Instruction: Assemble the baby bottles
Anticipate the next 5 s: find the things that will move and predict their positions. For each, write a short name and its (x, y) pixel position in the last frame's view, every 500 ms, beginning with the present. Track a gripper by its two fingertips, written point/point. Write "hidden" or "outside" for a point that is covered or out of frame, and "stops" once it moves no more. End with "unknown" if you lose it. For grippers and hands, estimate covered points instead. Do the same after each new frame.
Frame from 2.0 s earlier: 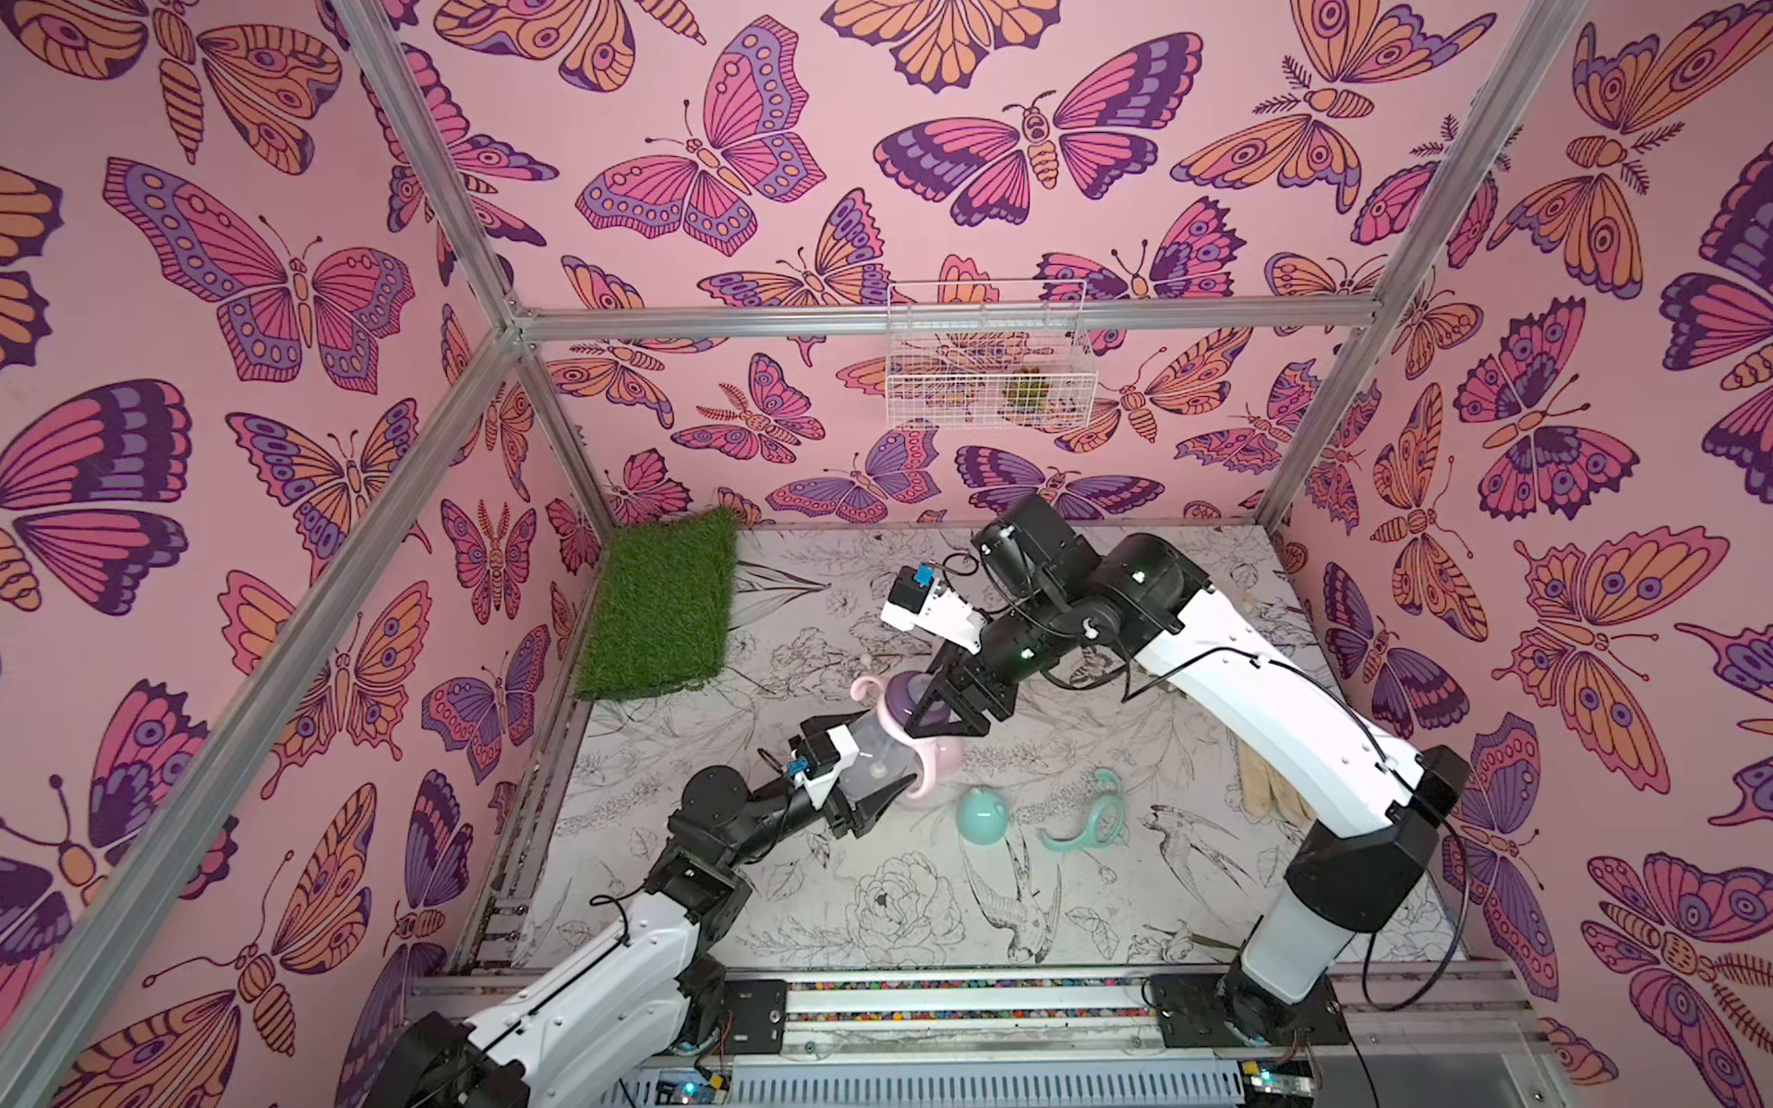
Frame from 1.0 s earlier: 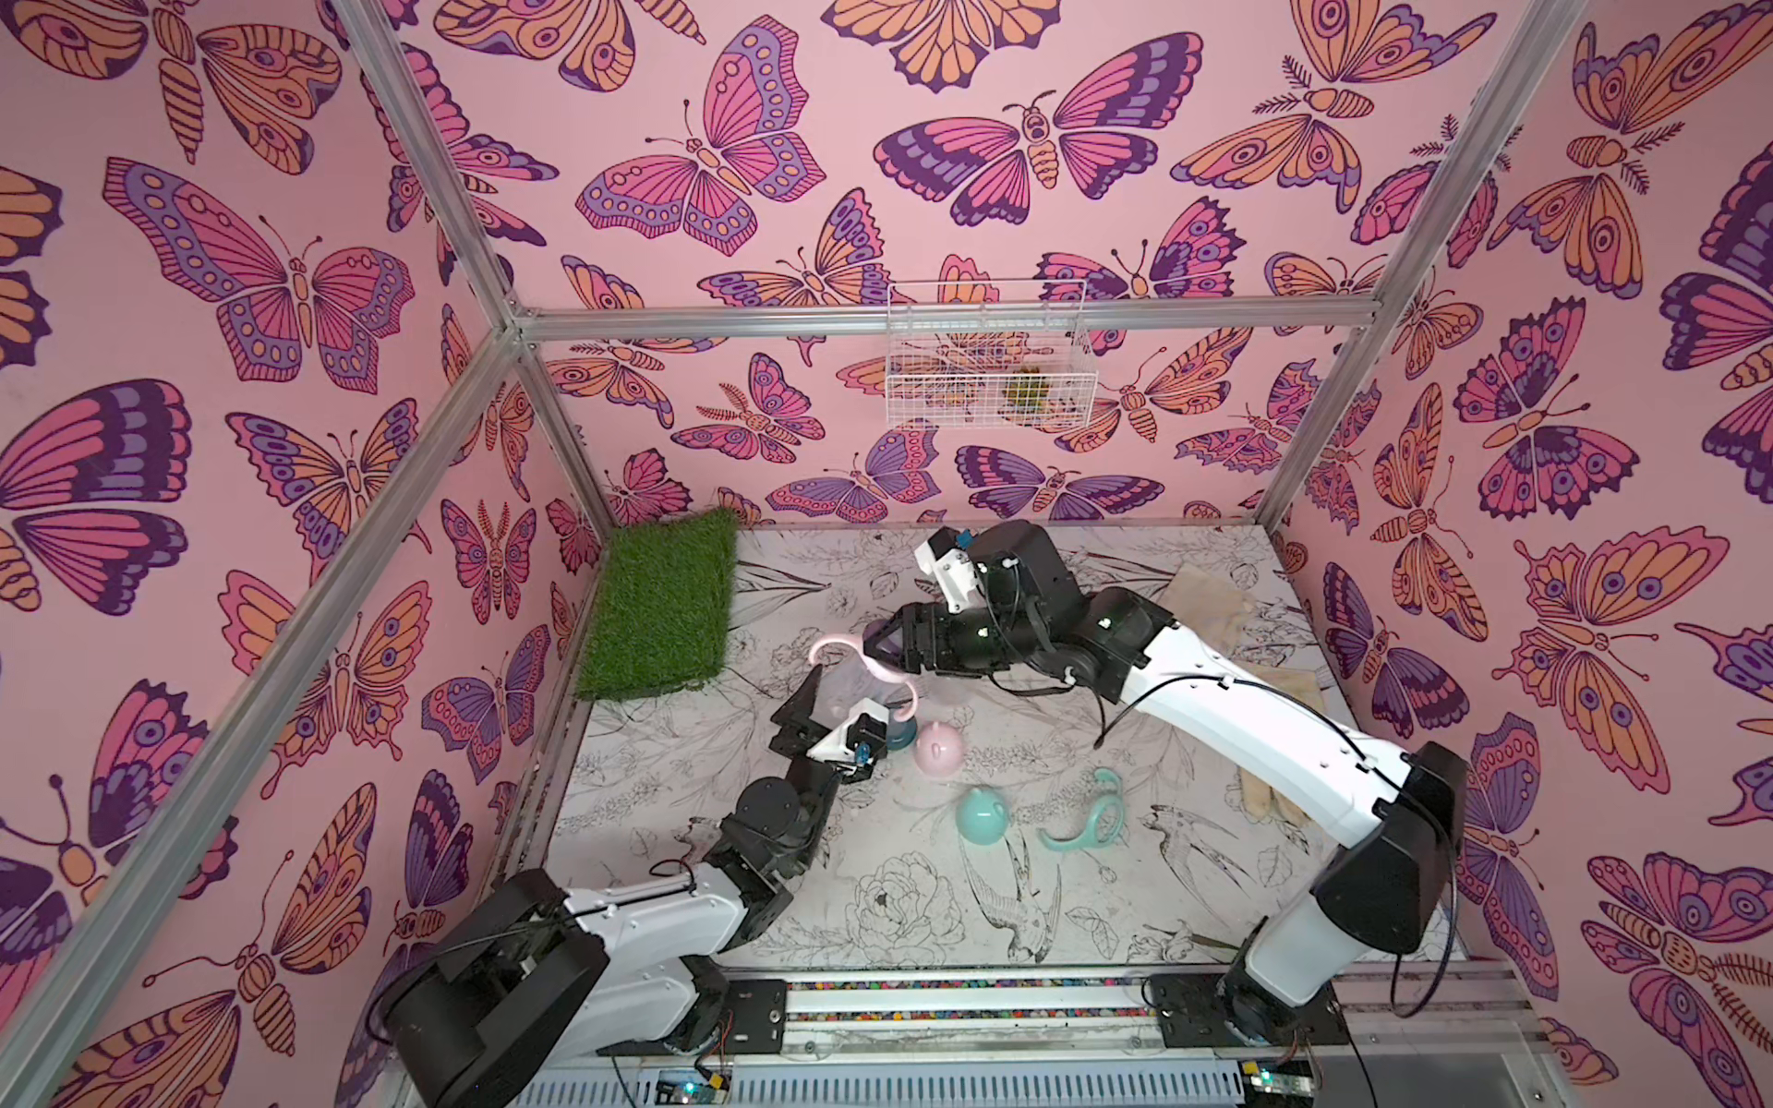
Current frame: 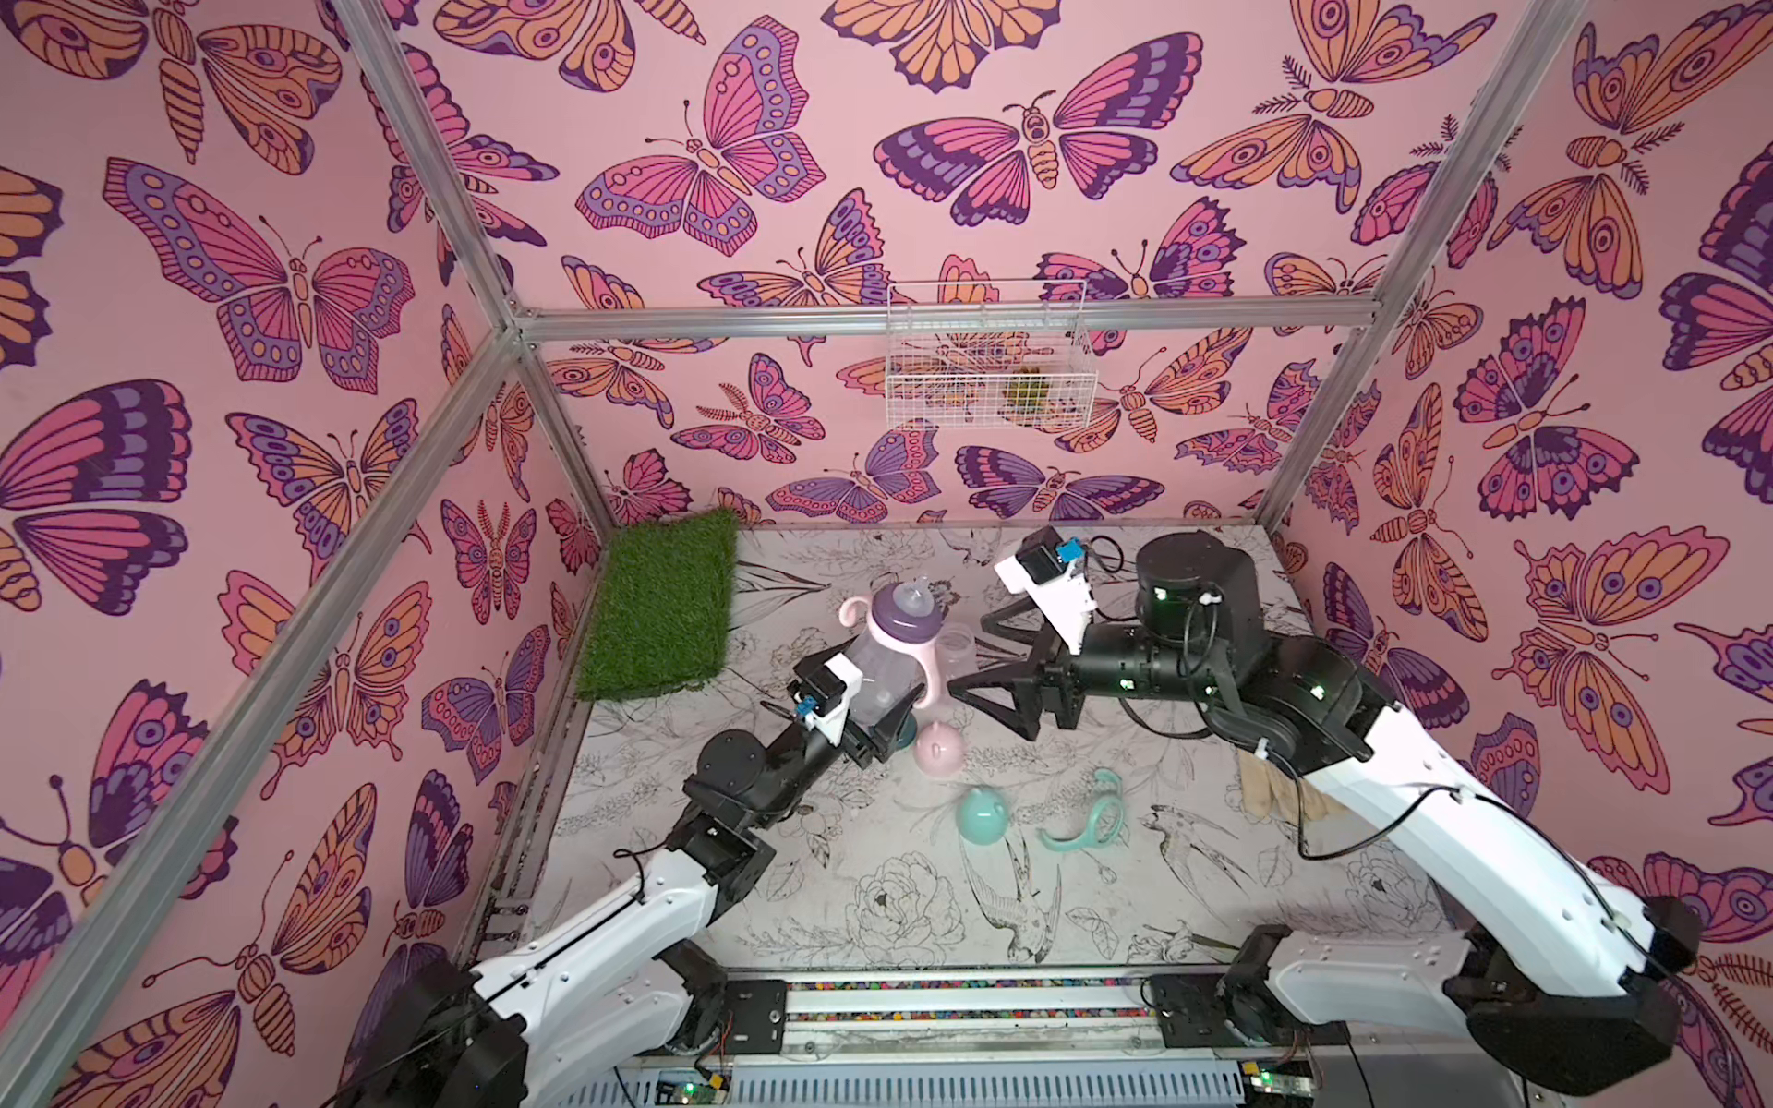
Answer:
baby bottle with pink handles and purple collar: (892, 656) (903, 675) (911, 690) (911, 685) (900, 671) (882, 648) (878, 638) (887, 642) (900, 651) (909, 654) (916, 652)
robot's left gripper: (871, 638)/(921, 684) (922, 663)/(948, 724) (933, 673)/(949, 739) (935, 672)/(951, 738) (902, 653)/(937, 710) (862, 631)/(917, 672) (851, 622)/(910, 653) (860, 626)/(919, 659) (877, 635)/(932, 673) stops
robot's right gripper: (951, 684)/(982, 624) (954, 687)/(970, 607) (935, 677)/(940, 607) (932, 668)/(935, 611) (913, 644)/(929, 601) (882, 607)/(915, 585) (878, 584)/(914, 574) (879, 594)/(920, 579) (890, 613)/(933, 591) (892, 625)/(939, 599) (893, 655)/(940, 626)

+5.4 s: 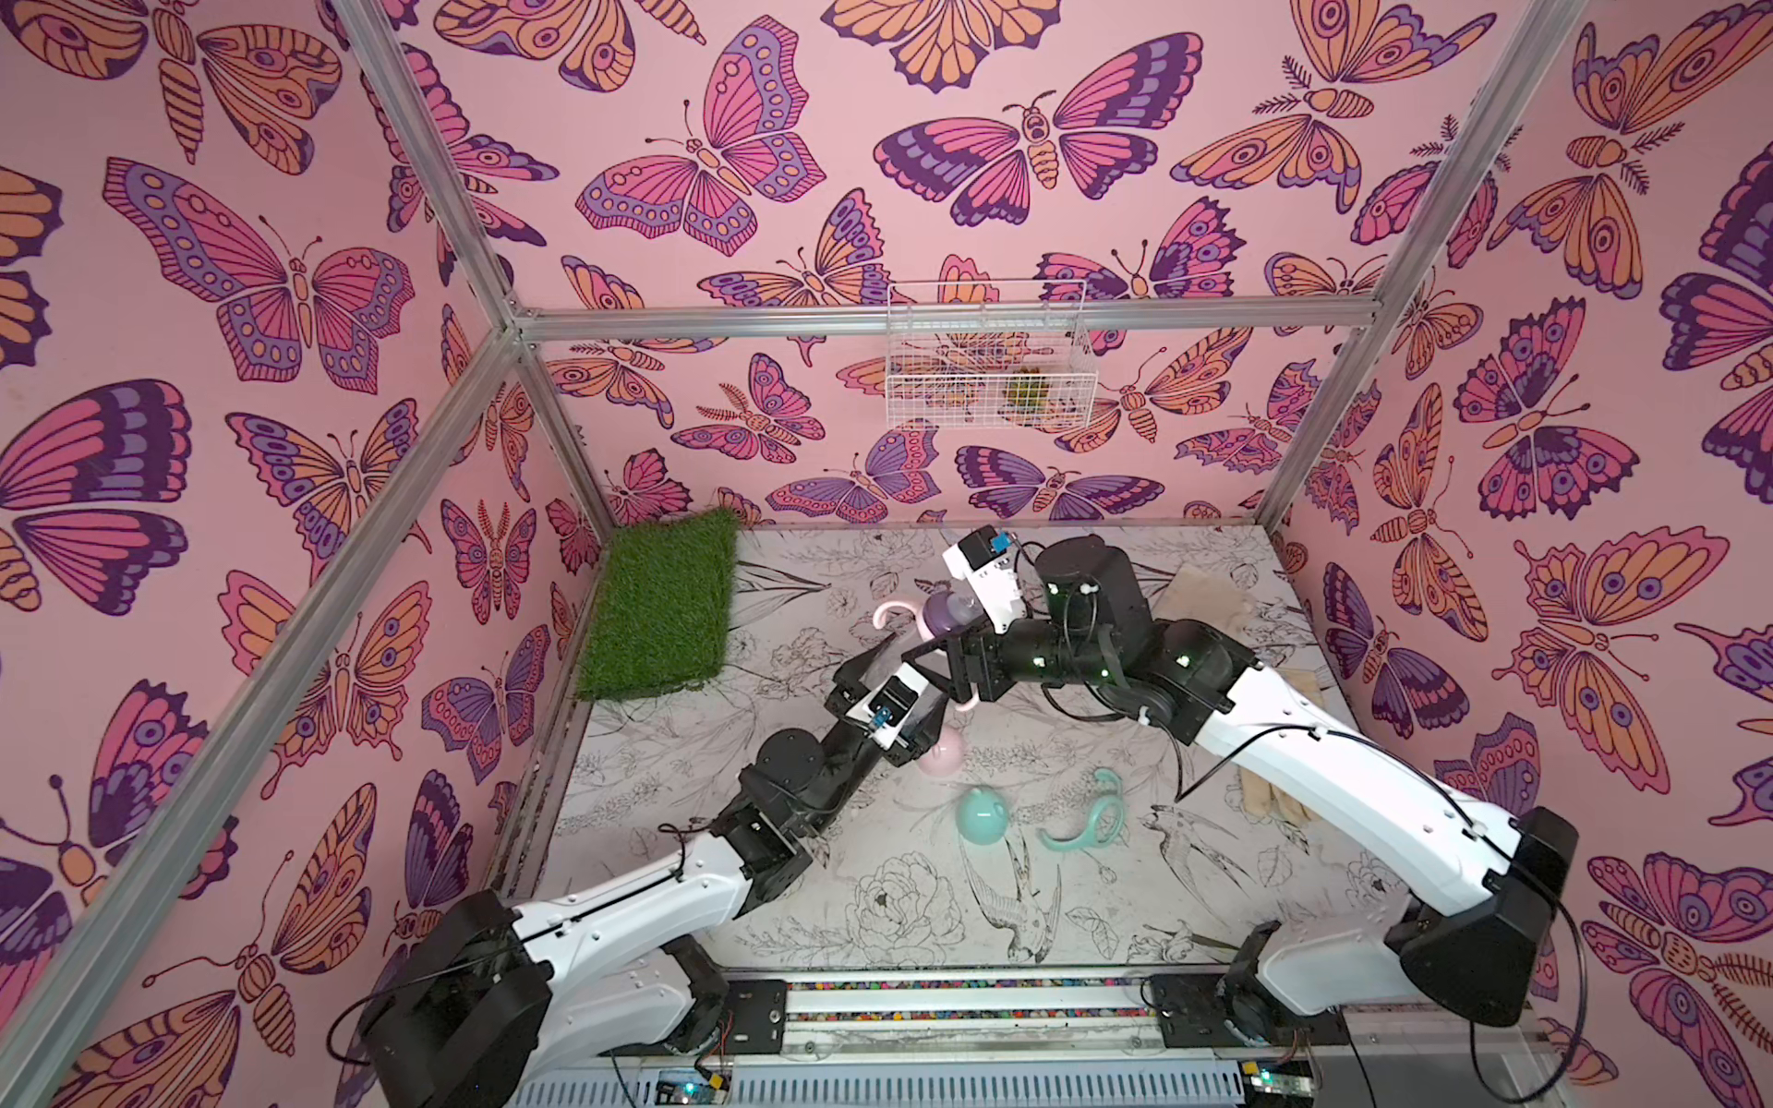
baby bottle with pink handles and purple collar: (922, 651) (1022, 607) (1031, 673) stops
robot's left gripper: (898, 638)/(950, 682) (872, 662)/(937, 715) (841, 665)/(909, 714) (842, 671)/(909, 720) (848, 680)/(912, 730) (872, 697)/(929, 750) (913, 702)/(959, 749) (930, 710)/(971, 752) (934, 710)/(972, 748) (945, 716)/(966, 738) (932, 714)/(970, 753)
robot's right gripper: (907, 657)/(942, 634) (995, 617)/(1041, 601) (1015, 671)/(1059, 656) (1004, 672)/(1047, 659) (1000, 670)/(1051, 653) (1007, 657)/(1062, 638) (1041, 617)/(1104, 596) (1055, 644)/(1119, 623) (1062, 652)/(1125, 630) stops

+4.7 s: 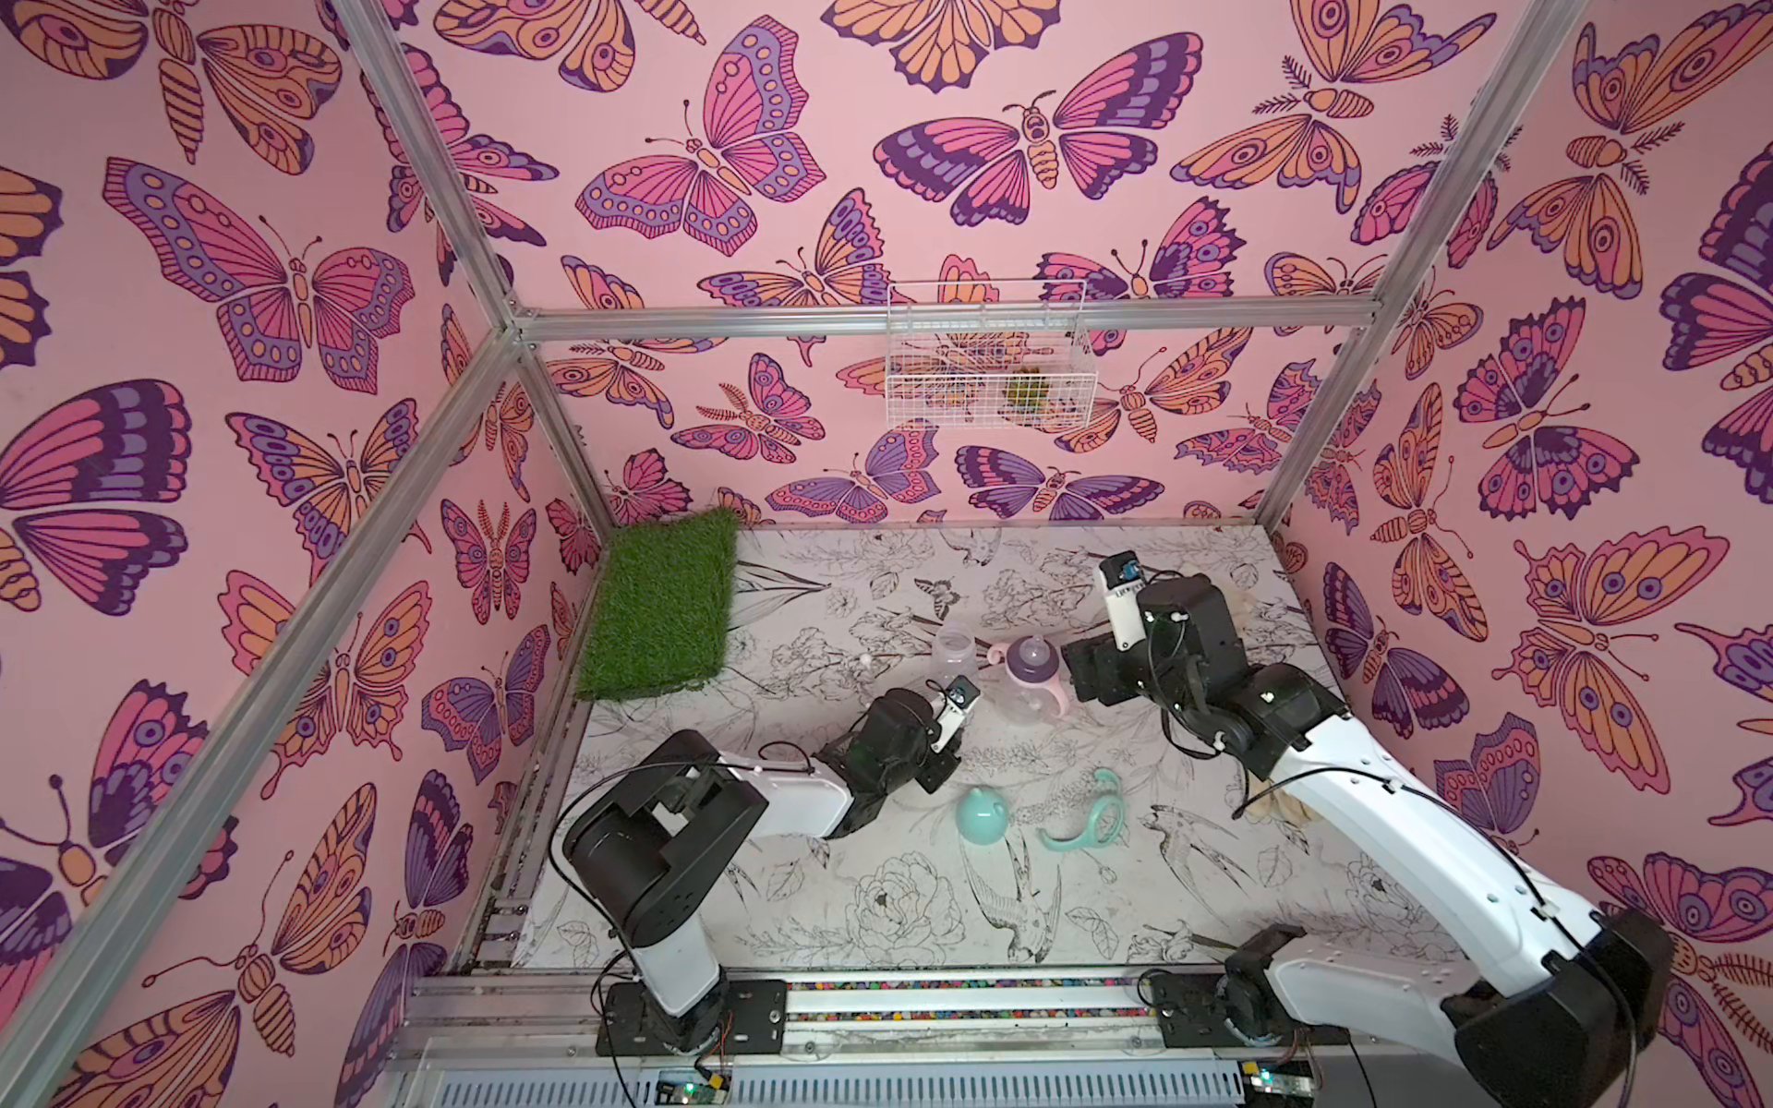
pink dome cap: (939, 748) (939, 748) (939, 748) (937, 752) (934, 762) (945, 727) (981, 661) (1031, 609) (1040, 625) (1044, 633) (1040, 640)
robot's left gripper: (951, 720)/(963, 734) (930, 714)/(968, 752) (931, 732)/(963, 768) (932, 743)/(963, 779) (928, 757)/(959, 796) (922, 756)/(948, 788) (988, 612)/(1018, 646) (1024, 595)/(1051, 631) (1039, 614)/(1062, 649) (1039, 625)/(1062, 662) (1037, 624)/(1065, 668)
robot's right gripper: (1064, 650)/(1129, 630) (1064, 657)/(1128, 636) (1063, 659)/(1127, 638) (1064, 660)/(1127, 639) (1064, 660)/(1127, 640) (1065, 659)/(1129, 639) (1096, 654)/(1163, 644) (1110, 674)/(1177, 672) stops

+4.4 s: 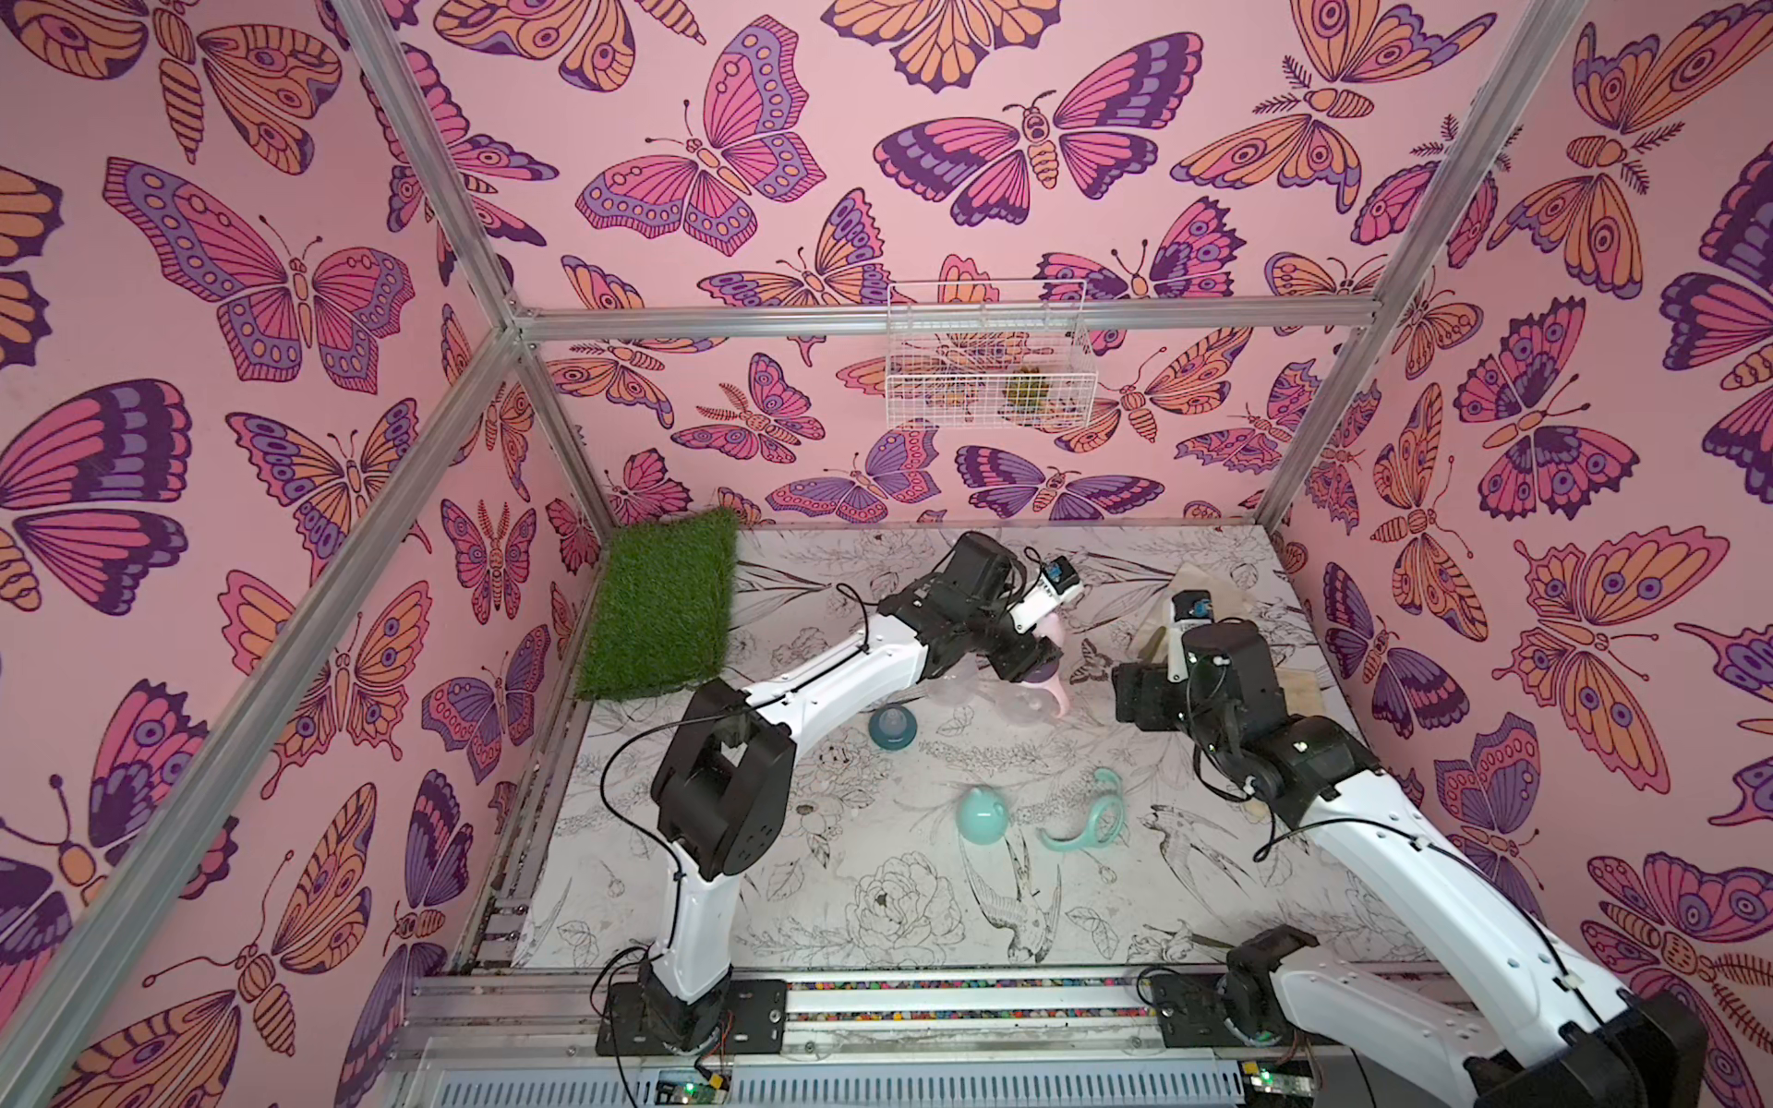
robot's left gripper: (1039, 622)/(1063, 657) (1036, 624)/(1064, 666) (1037, 614)/(1069, 659) (990, 571)/(1035, 604) (988, 580)/(1035, 602) (996, 596)/(1044, 618) stops
robot's right gripper: (1115, 673)/(1182, 673) (1114, 673)/(1182, 673) (1102, 667)/(1166, 666) (1059, 611)/(1109, 610) (1041, 604)/(1086, 603) (1040, 620)/(1083, 618) stops

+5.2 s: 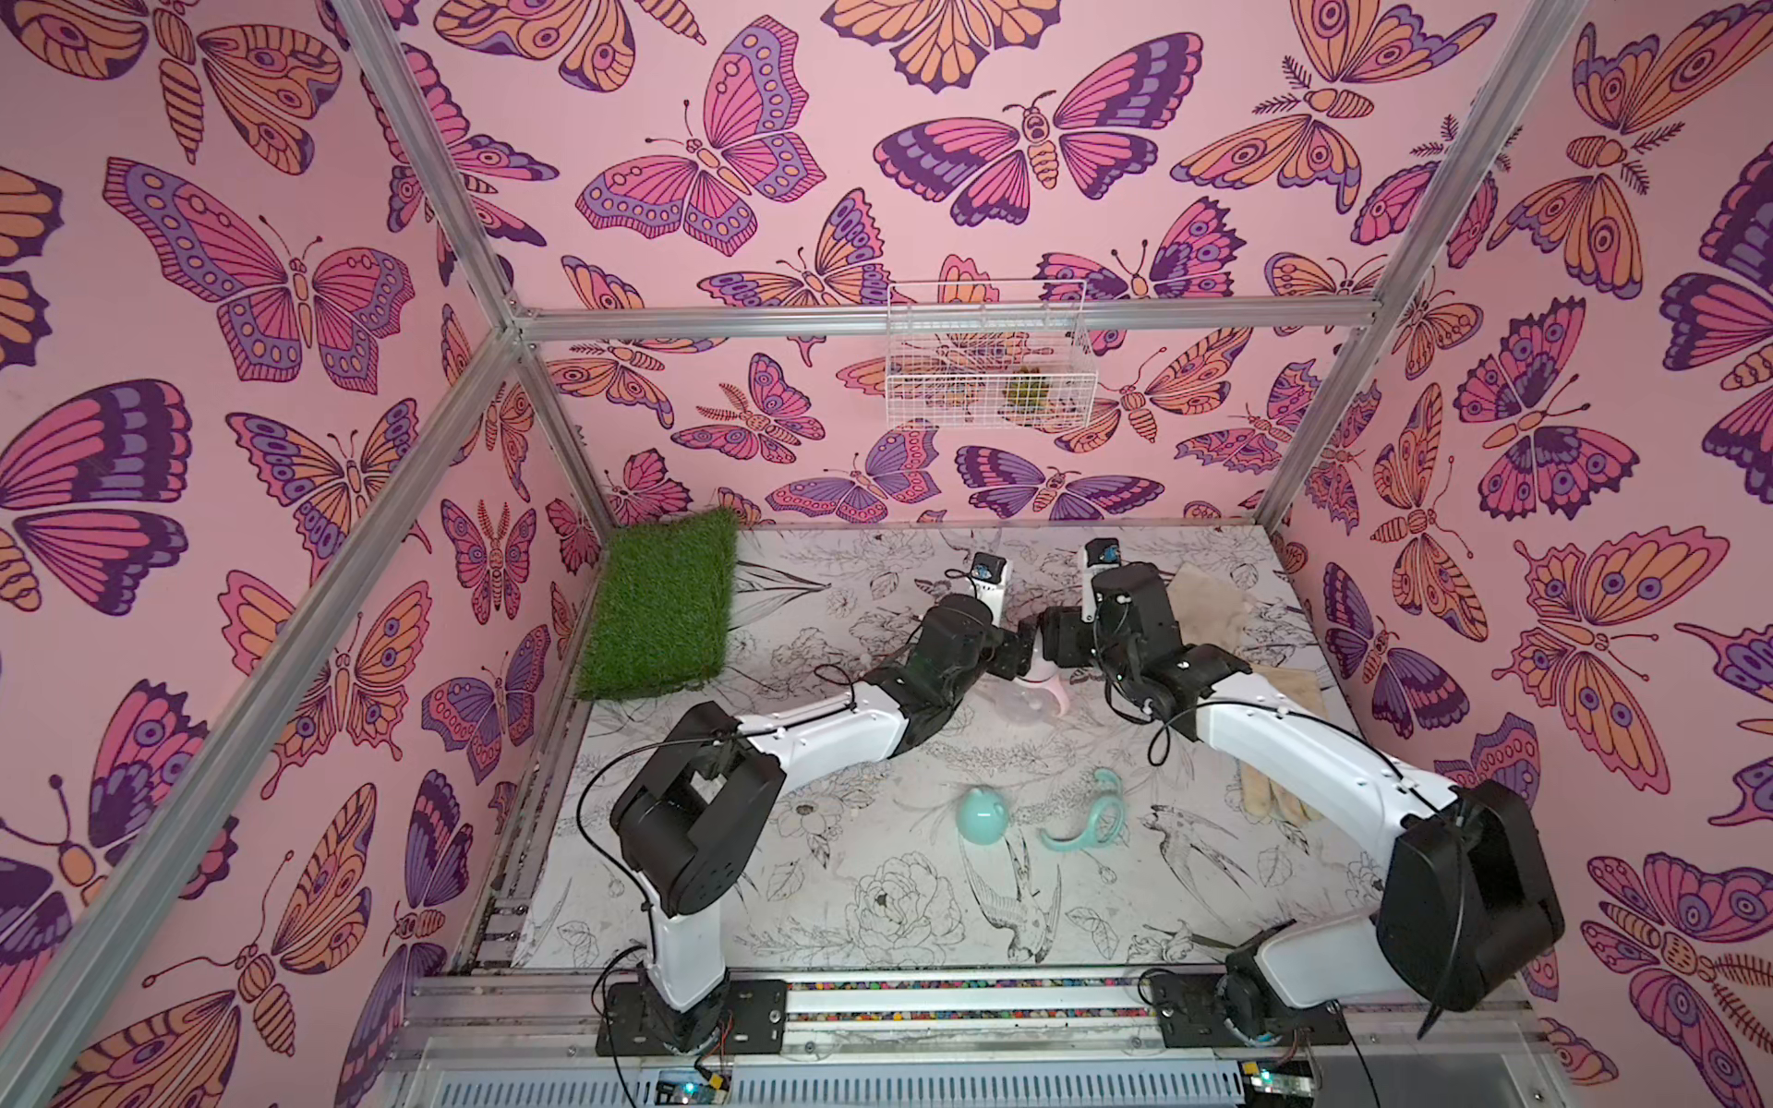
clear bottle body: hidden (953, 668) (953, 668) (953, 668) (953, 668) (953, 668) (943, 657) (927, 638) (914, 636) (908, 674) (895, 690)
robot's left gripper: (992, 605)/(1041, 622) (976, 583)/(1030, 605) (888, 578)/(946, 592) (790, 621)/(857, 631) (781, 630)/(849, 643) (781, 630)/(850, 643) (790, 634)/(857, 649) (850, 652)/(901, 692) (884, 666)/(918, 724) (888, 664)/(919, 724) (906, 670)/(929, 734)
robot's right gripper: (1041, 618)/(1089, 616) (1041, 608)/(1095, 597) (990, 605)/(1040, 582) (922, 625)/(971, 604) (928, 638)/(977, 620) (931, 653)/(977, 637) (918, 642)/(953, 629) (913, 610)/(950, 594) (917, 620)/(951, 602) (921, 650)/(951, 633) (908, 665)/(933, 650)

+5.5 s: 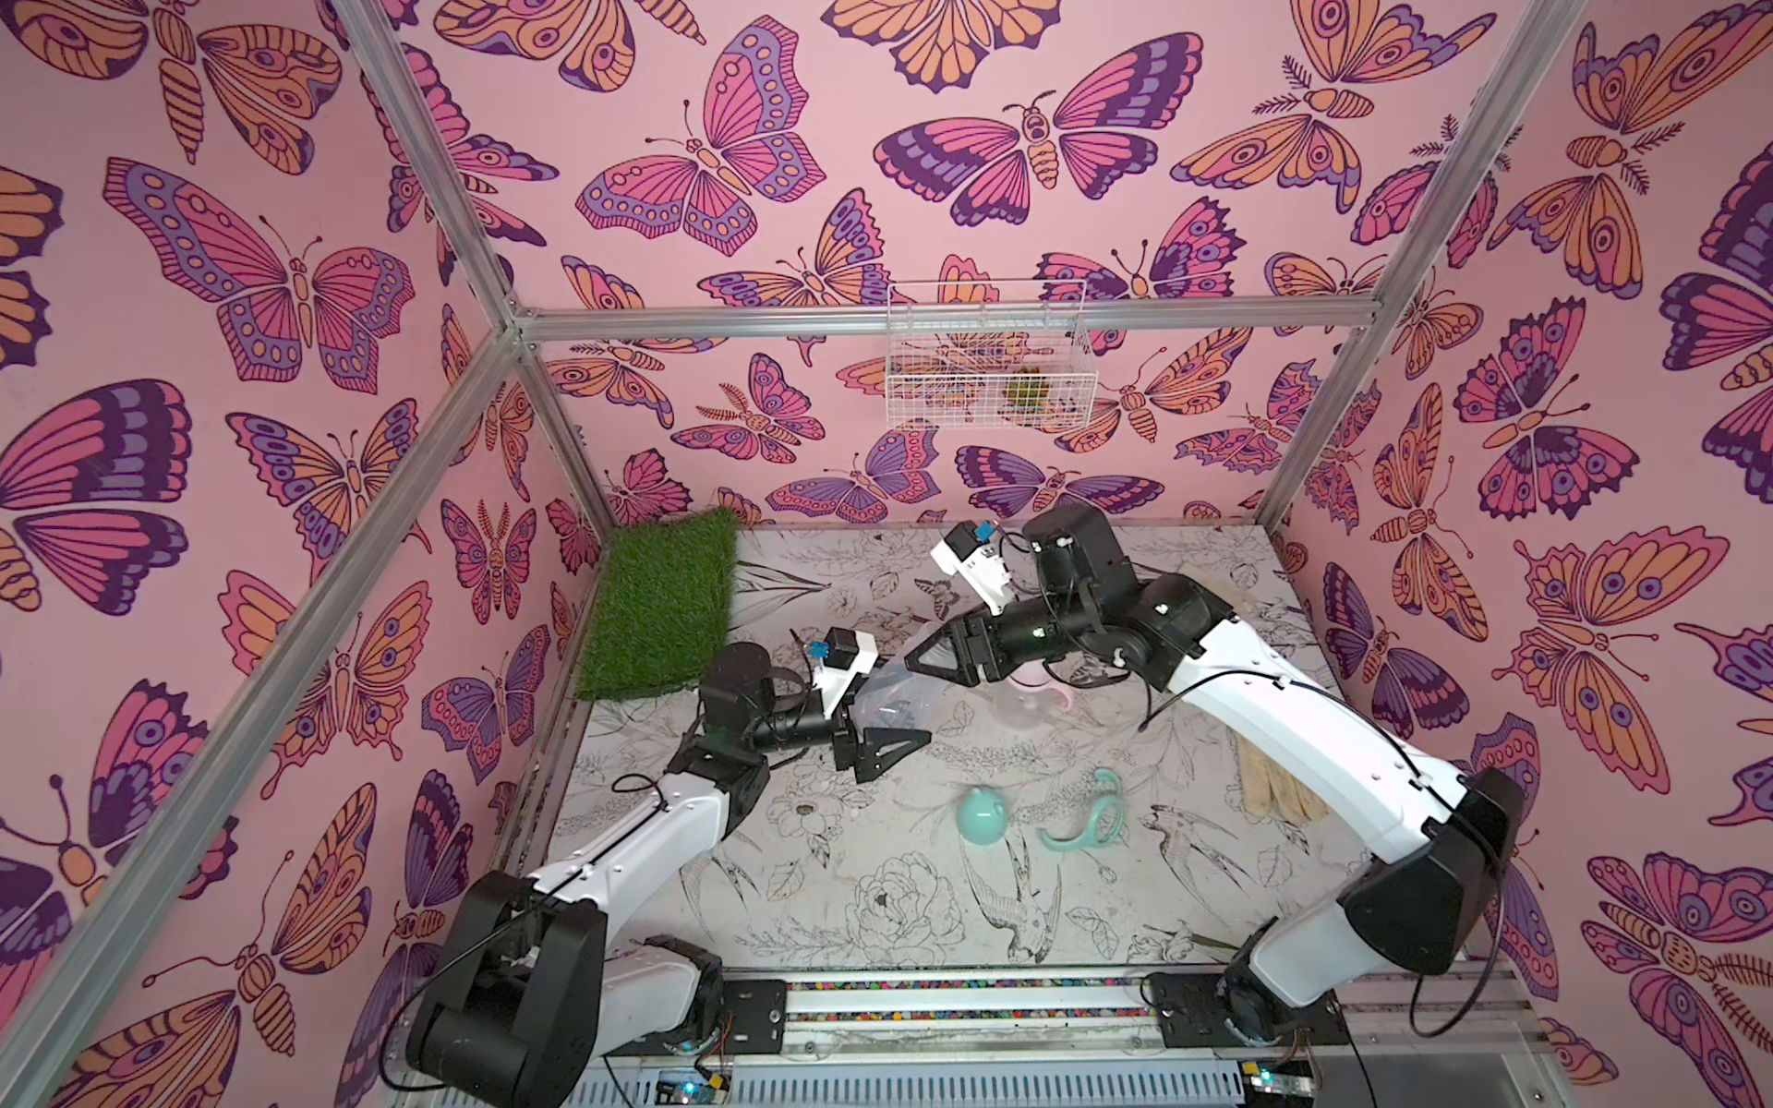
clear bottle body: (892, 692) (889, 690) (888, 684) (875, 659) (872, 653) (870, 651) (871, 653) (873, 656) (876, 659) (910, 694) (939, 729)
teal handle ring: (1091, 817) (1091, 817) (1091, 817) (1091, 817) (1091, 817) (1091, 817) (1080, 816) (1065, 814) (1050, 812) (1059, 740) (1044, 684)
robot's left gripper: (914, 675)/(931, 737) (916, 679)/(930, 728) (916, 672)/(933, 722) (873, 656)/(909, 697) (855, 652)/(896, 692) (857, 653)/(898, 693) (859, 654)/(899, 695) (863, 657)/(902, 699) (867, 660)/(906, 701) (907, 690)/(931, 741) (943, 736)/(951, 793)
robot's right gripper: (907, 662)/(932, 648) (906, 657)/(931, 644) (911, 654)/(938, 636) (968, 673)/(1010, 649) (1075, 783)/(1134, 784) (1070, 807)/(1123, 820) (1054, 802)/(1099, 815) (1043, 799)/(1079, 810) (1040, 807)/(1070, 815) (1055, 741)/(1088, 740) (1035, 689)/(1056, 673)

